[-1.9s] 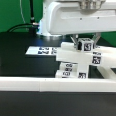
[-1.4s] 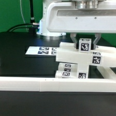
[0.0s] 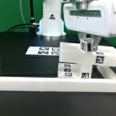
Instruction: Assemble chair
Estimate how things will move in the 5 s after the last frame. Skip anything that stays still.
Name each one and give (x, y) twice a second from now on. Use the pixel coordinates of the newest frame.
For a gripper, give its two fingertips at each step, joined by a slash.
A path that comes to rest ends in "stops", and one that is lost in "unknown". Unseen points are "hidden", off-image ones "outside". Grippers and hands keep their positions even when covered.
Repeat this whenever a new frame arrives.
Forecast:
white cube nut with tags: (87, 45) (89, 46) (89, 46) (89, 46) (89, 46) (90, 46) (90, 46) (90, 46) (91, 46) stops
gripper: (86, 48)/(92, 50) (81, 48)/(93, 51) (80, 48)/(100, 51) (74, 46)/(99, 46) (78, 47)/(100, 46) (84, 47)/(93, 46) (84, 47)/(94, 47) (86, 47)/(96, 48) (88, 46)/(97, 48) (90, 47)/(95, 49) (89, 47)/(96, 49)

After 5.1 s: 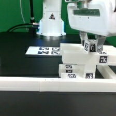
gripper: (87, 47)/(97, 50) (82, 47)/(102, 50) (79, 47)/(104, 48) (79, 48)/(102, 46) (80, 47)/(98, 45) (85, 47)/(94, 46) (86, 46)/(97, 47) (88, 46)/(98, 47) (92, 46)/(99, 48) (86, 45)/(105, 49) (82, 46)/(107, 47)

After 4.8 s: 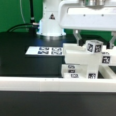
gripper: (84, 46)/(107, 48) (82, 46)/(106, 46) (82, 49)/(104, 47) (88, 48)/(98, 48) (88, 48)/(99, 49) (89, 48)/(99, 49) (91, 48)/(99, 50) (86, 46)/(108, 50) (83, 48)/(108, 48) (82, 49)/(105, 47) (85, 49)/(104, 46)

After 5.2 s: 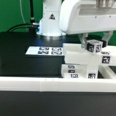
white chair assembly: (92, 61) (92, 61) (93, 61) (94, 61) stops
gripper: (88, 49)/(101, 47) (90, 48)/(99, 48) (90, 48)/(101, 48) (91, 48)/(102, 49) (85, 46)/(110, 47) (89, 34)/(113, 33) (88, 35)/(112, 34) (90, 33)/(110, 32) (83, 37)/(102, 36) (75, 46)/(92, 45) (75, 48)/(92, 47)

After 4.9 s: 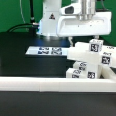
white cube nut with tags: hidden hidden hidden hidden hidden hidden (83, 37) (90, 35) (97, 33) (102, 33) (100, 36)
gripper: (74, 47)/(91, 47) (78, 51)/(94, 50) (78, 54)/(94, 53) (73, 57)/(88, 57) (77, 58)/(84, 57) (75, 51)/(82, 51) (81, 35)/(89, 34) (92, 31)/(100, 30) (93, 32)/(102, 32) (97, 34)/(107, 34) (95, 37)/(104, 36)

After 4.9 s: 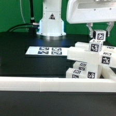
white cube nut with tags: (96, 46) (96, 46) (96, 46) (96, 46) (95, 46) (95, 46) (95, 45) (95, 45) (94, 45) stops
white cube nut with tags: (100, 36) (102, 36) (101, 38) (101, 39) stops
gripper: (95, 37)/(104, 36) (97, 38)/(106, 37) (96, 41)/(105, 40) (96, 41)/(105, 41) (96, 41)/(105, 41) (96, 41)/(105, 42) (98, 41)/(105, 42) (99, 41)/(105, 42) (93, 41)/(111, 42) (91, 41)/(113, 40) (92, 41)/(112, 40)

